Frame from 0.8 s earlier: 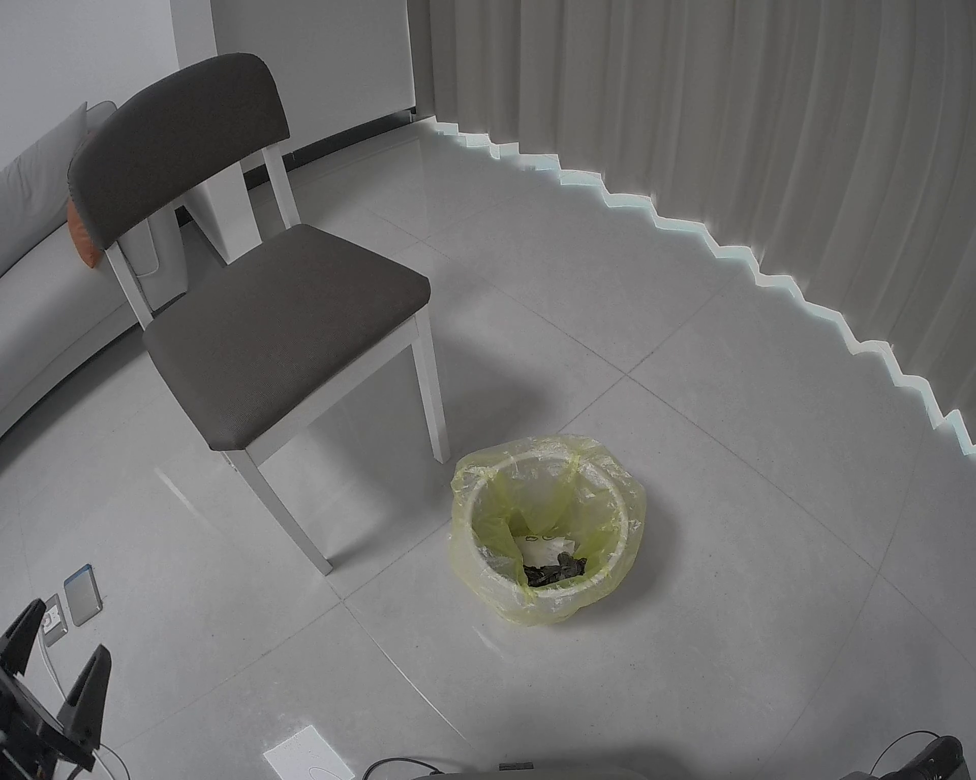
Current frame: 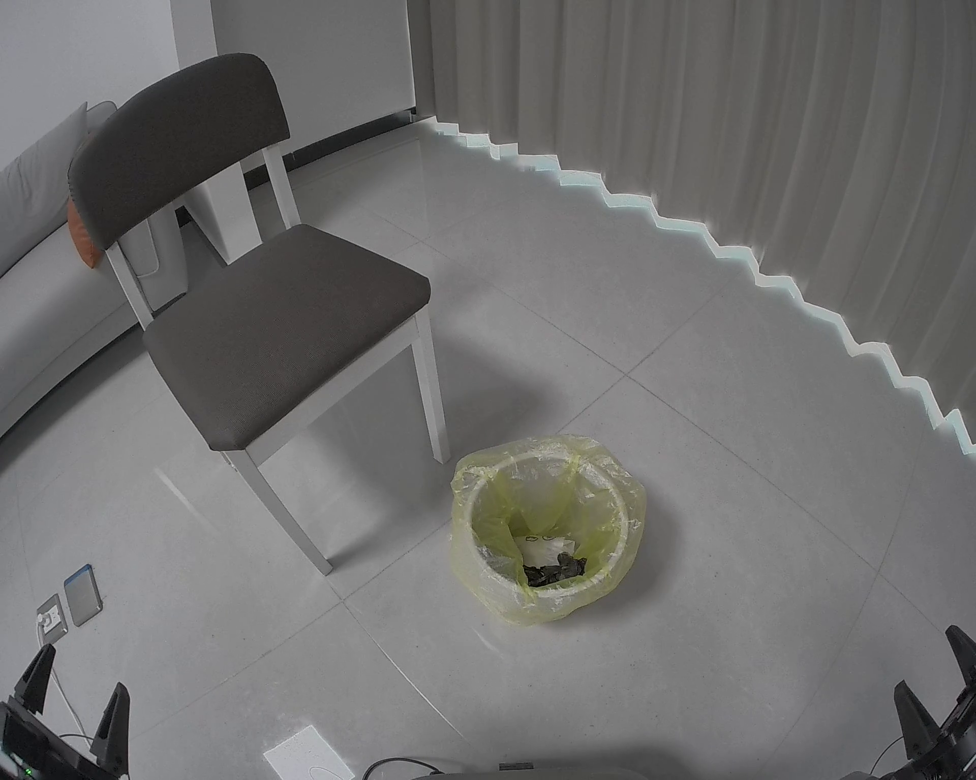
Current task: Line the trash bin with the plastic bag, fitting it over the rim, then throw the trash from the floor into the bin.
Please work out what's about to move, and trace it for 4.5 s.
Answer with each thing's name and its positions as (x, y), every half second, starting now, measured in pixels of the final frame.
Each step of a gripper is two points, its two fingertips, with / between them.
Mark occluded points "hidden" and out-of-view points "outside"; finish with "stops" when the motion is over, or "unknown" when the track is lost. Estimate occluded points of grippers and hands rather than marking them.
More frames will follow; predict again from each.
robot's right gripper: (904, 680)/(949, 630) (926, 648)/outside (921, 653)/outside (924, 651)/(975, 619) (927, 648)/outside (944, 632)/outside (944, 631)/outside (945, 631)/outside (922, 652)/(973, 619) (921, 652)/(973, 619)

